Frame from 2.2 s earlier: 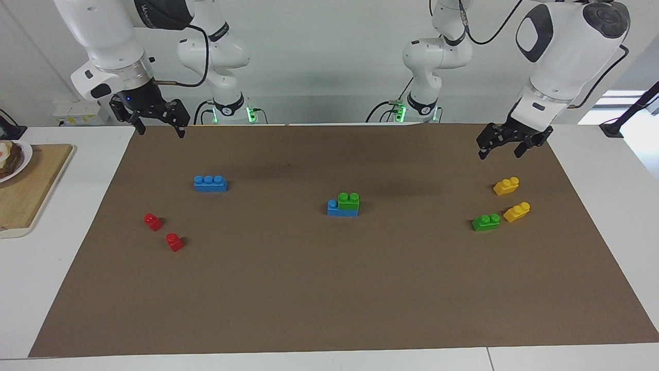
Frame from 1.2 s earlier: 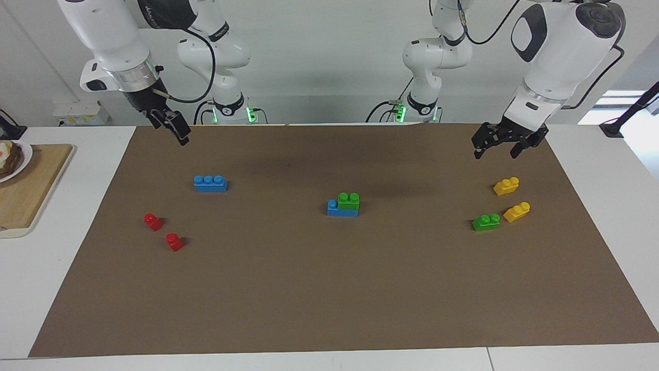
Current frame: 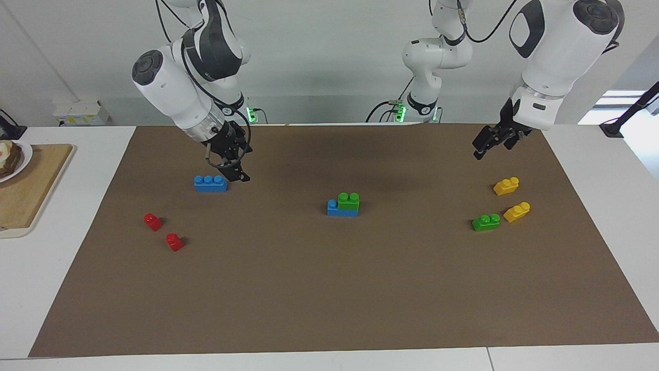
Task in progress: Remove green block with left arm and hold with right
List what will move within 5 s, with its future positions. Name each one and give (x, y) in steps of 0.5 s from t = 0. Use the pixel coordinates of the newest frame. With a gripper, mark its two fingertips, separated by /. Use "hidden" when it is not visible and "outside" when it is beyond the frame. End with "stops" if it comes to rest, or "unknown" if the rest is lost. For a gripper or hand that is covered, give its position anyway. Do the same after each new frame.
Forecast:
robot's left gripper: (479, 157)/(507, 147) (466, 160)/(487, 143) (440, 170)/(452, 147) (412, 187)/(412, 162) (382, 201)/(376, 175) (362, 199)/(357, 174) (357, 206)/(351, 181) (355, 211)/(349, 187) (356, 212)/(350, 188) (354, 211)/(349, 188) (350, 210)/(345, 186)
robot's right gripper: (250, 153)/(247, 180) (275, 163)/(275, 189) (295, 171)/(296, 195) (309, 178)/(310, 202) (316, 187)/(316, 210) (322, 192)/(322, 215) (328, 194)/(328, 216) (332, 198)/(332, 220) (332, 202)/(333, 220) (334, 208)/(334, 217) (334, 208)/(334, 217)

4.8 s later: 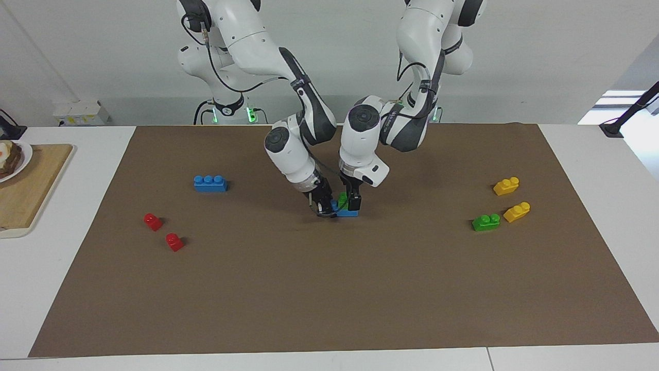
green block: (349, 201) (349, 200) (349, 199) (363, 185) (394, 175) (443, 171) (469, 176) (474, 183) (475, 189) stops
long blue block: (343, 208) (343, 208) (343, 208) (343, 208) (320, 211) (263, 209) (222, 207) (215, 211) (217, 216) stops
robot's left gripper: (351, 210)/(346, 186) (349, 209)/(345, 188) (349, 207)/(347, 198) (361, 193)/(360, 184) (393, 182)/(395, 173) (439, 173)/(446, 166) (467, 174)/(476, 172) (469, 181)/(478, 180) (470, 189)/(479, 188) stops
robot's right gripper: (334, 208)/(334, 217) (334, 208)/(334, 217) (334, 208)/(334, 216) (334, 208)/(334, 216) (313, 211)/(313, 220) (248, 210)/(248, 220) (216, 208)/(216, 217) (203, 211)/(202, 221) (208, 216)/(207, 225) (214, 218)/(213, 227) (214, 215)/(212, 230)

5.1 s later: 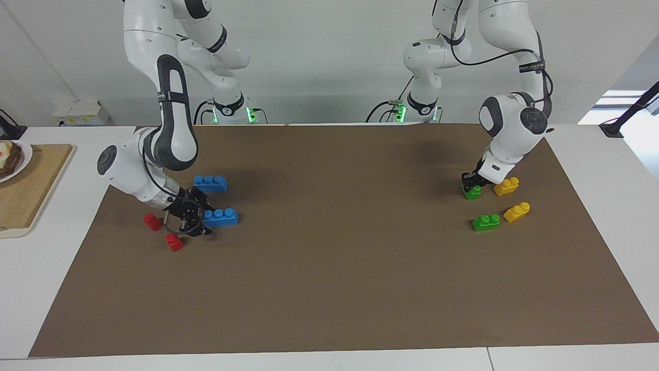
robot's left gripper: (467, 191)/(475, 189) (462, 191)/(479, 188) (470, 190)/(495, 186) (480, 183)/(507, 179) (482, 170)/(511, 168) (481, 165)/(511, 163) (477, 159)/(508, 157) (485, 151)/(517, 150) (487, 150)/(520, 149) (493, 148)/(526, 146) (499, 146)/(532, 144)
robot's right gripper: (213, 213)/(210, 232) (207, 208)/(203, 232) (197, 197)/(193, 223) (175, 174)/(190, 191) (152, 149)/(183, 154) (142, 148)/(178, 148) (137, 148)/(173, 149) stops

